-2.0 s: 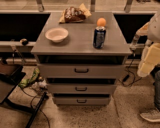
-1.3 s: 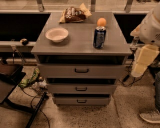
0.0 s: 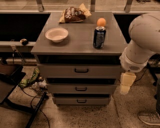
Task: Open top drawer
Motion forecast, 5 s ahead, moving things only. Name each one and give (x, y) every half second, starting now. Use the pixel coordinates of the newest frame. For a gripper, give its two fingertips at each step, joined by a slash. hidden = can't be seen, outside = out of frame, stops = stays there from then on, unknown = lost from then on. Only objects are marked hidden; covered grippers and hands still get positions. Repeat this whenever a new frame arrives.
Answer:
grey drawer with black handle: (81, 59) (81, 59) (81, 59) (81, 59) (81, 59) (81, 59) (81, 59) (81, 62) (82, 66) stops
robot gripper: (124, 93)/(122, 88) (113, 92)/(112, 87) (108, 90)/(107, 85) (106, 89)/(105, 84) (105, 87)/(104, 81) (103, 85)/(103, 78) (101, 84)/(102, 75) (102, 81)/(103, 76) (104, 80)/(105, 77) (104, 80)/(105, 77) (104, 83)/(104, 78)

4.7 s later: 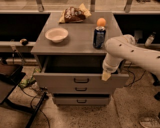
grey drawer with black handle: (81, 66) (81, 66) (81, 66) (81, 67) (81, 71) (81, 76) (81, 77) (81, 76) (81, 78) (81, 80) (81, 82)
robot gripper: (104, 80)/(104, 77) (103, 85)/(104, 79) (103, 89)/(104, 80) (103, 92)/(104, 83) (106, 93)/(107, 87) (110, 98)/(110, 93) (110, 100)/(110, 95) (110, 97)/(110, 94) (111, 101)/(111, 97) (113, 104)/(113, 100) (114, 107)/(114, 104)

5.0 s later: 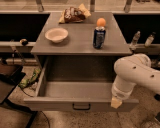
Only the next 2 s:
grey drawer with black handle: (81, 82) (81, 84) (81, 85) (81, 85) (81, 86)
robot gripper: (114, 107)/(114, 104) (116, 111)/(116, 107) (117, 113)/(116, 109) (116, 117)/(116, 111) (114, 124)/(114, 112)

